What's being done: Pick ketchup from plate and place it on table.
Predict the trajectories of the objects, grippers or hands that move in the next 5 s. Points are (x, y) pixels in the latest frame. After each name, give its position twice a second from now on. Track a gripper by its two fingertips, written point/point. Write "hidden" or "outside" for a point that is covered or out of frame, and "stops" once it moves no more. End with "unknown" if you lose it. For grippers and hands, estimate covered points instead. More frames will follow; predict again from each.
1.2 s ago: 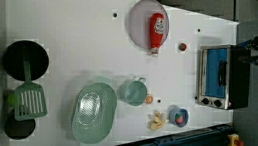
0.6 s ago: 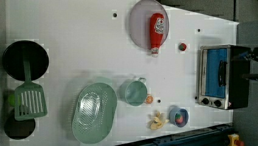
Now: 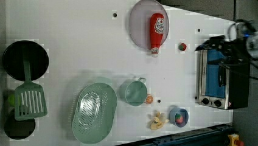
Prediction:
red ketchup bottle: (157, 33) (157, 33) (157, 33) (155, 30) (155, 27) (159, 24) (181, 33) (185, 46) (181, 59) (177, 71) (173, 76)
black robot gripper: (195, 50)/(208, 63) (174, 48)/(188, 54) (161, 42)/(175, 46) (153, 37)/(163, 39) (148, 32)/(156, 33) (152, 30)/(159, 32) (176, 36)/(183, 38) (181, 48)/(188, 50) (176, 62)/(183, 62) (171, 75)/(179, 74) (183, 69)/(193, 74)

